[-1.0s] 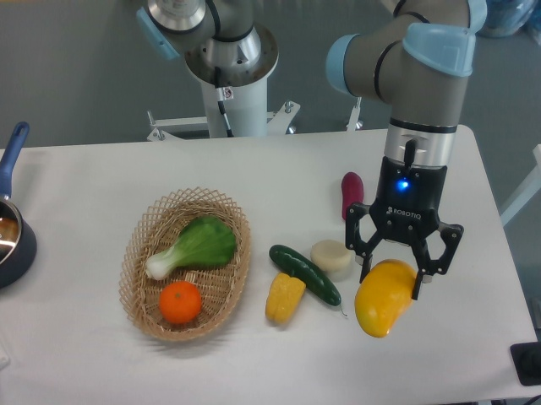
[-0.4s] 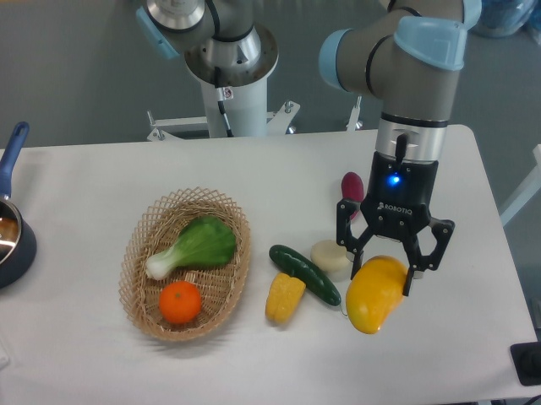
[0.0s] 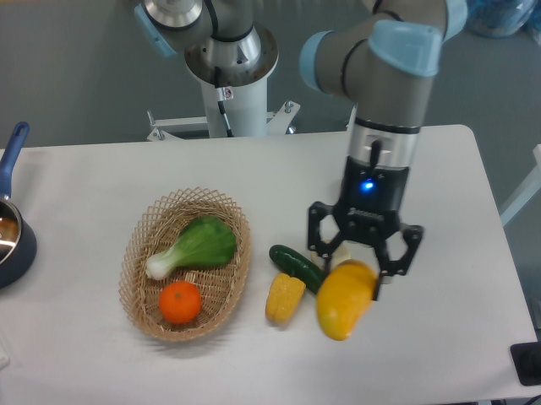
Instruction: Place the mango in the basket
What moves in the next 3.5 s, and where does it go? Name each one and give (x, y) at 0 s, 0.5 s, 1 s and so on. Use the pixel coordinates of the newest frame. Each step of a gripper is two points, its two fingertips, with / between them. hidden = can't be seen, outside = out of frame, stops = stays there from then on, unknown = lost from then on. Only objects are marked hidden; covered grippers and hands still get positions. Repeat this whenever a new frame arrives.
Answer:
yellow mango: (346, 300) (247, 278) (174, 270) (164, 271) (154, 272) (159, 283) stops
orange: (180, 302) (180, 302) (180, 302) (180, 302) (180, 302) (190, 307) stops
black two-finger gripper: (325, 283)/(375, 299) (237, 261)/(275, 283) (175, 251)/(202, 275) (165, 253)/(191, 277) (156, 255)/(180, 278) (146, 249)/(176, 283) (167, 255)/(207, 290) (280, 250)/(347, 269)

